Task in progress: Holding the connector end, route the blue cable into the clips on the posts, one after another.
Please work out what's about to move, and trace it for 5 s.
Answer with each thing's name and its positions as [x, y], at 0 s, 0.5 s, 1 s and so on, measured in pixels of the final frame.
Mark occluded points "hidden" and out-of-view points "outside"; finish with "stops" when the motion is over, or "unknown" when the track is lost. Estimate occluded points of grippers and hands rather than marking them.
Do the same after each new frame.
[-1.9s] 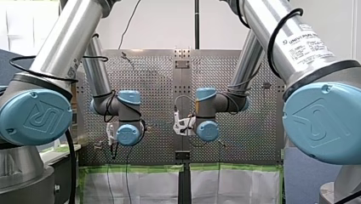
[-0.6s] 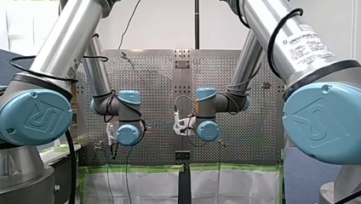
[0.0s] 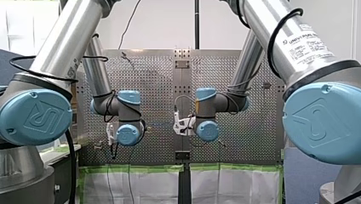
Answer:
blue cable: [130, 151] [130, 151] [130, 151] [130, 151] [130, 151] [130, 151] [129, 152] [129, 152] [128, 152] [128, 152] [124, 143]
robot's left gripper: [142, 124] [142, 124] [142, 124] [142, 124] [142, 124] [142, 124] [141, 126] [141, 127] [141, 127] [141, 126] [136, 117]
robot's right gripper: [192, 121] [192, 121] [192, 121] [192, 121] [192, 121] [192, 121] [190, 128] [188, 136] [188, 136] [188, 135] [184, 116]

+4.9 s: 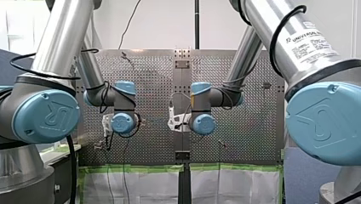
blue cable: [126, 145] [113, 135] [112, 124] [117, 114] [116, 110] [110, 106] [101, 103] [105, 102] [106, 101] [103, 101] [98, 101]
robot's left gripper: [138, 119] [129, 109] [127, 93] [129, 80] [125, 73] [122, 66] [115, 60] [117, 58] [115, 56] stops
robot's right gripper: [186, 120] [181, 102] [177, 94] [172, 84] [166, 73] [162, 63] [164, 66] [159, 57] [158, 54] stops

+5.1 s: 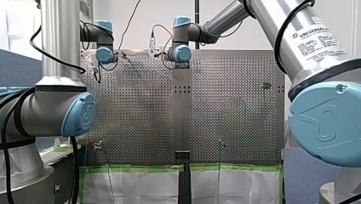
blue cable: [97, 101] [96, 102] [95, 103] [95, 104] [95, 104] [97, 105] [100, 106] [106, 107] [111, 107] [115, 107] [115, 106]
robot's left gripper: [114, 56] [114, 59] [113, 58] [112, 59] [112, 57] [110, 61] [110, 62] [114, 67] [116, 60] [119, 56] [121, 50]
robot's right gripper: [161, 54] [164, 57] [165, 59] [169, 60] stops

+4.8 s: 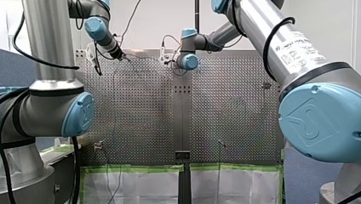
robot's left gripper: [120, 54] [121, 49] [122, 50] [121, 50] [121, 50] [129, 50] [134, 51] [136, 53] [139, 56] [140, 54] [138, 58]

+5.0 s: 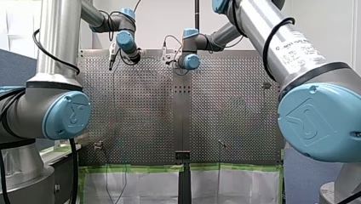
blue cable: [115, 107] [115, 107] [116, 107] [115, 107] [113, 107] [108, 107] [103, 106] [102, 104] [104, 103] [104, 100] [102, 96]
robot's left gripper: [138, 58] [138, 57] [138, 57] [139, 57] [141, 60] [143, 64] [146, 72] [148, 78] [159, 91] [160, 96] [165, 107]
robot's right gripper: [171, 61] [170, 61] [170, 62] [170, 62] [171, 63] [174, 70] [175, 74] [180, 86] [184, 98] [190, 106] [195, 114]

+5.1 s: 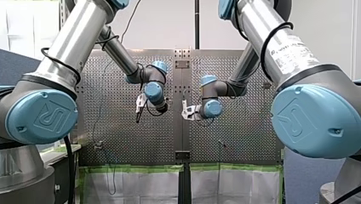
blue cable: [102, 96] [101, 91] [102, 87] [106, 85] [110, 85] [115, 85] [118, 85] [122, 85] [124, 85] [126, 85] [128, 85]
robot's left gripper: [165, 108] [169, 119] [176, 131] [182, 140] [191, 147] [202, 151] [210, 149] [210, 147] [213, 150] [215, 148] [217, 153]
robot's right gripper: [196, 116] [200, 128] [206, 134] [213, 147] [221, 152] [232, 151] [240, 151] [251, 154] [247, 151] [248, 149] [250, 154]

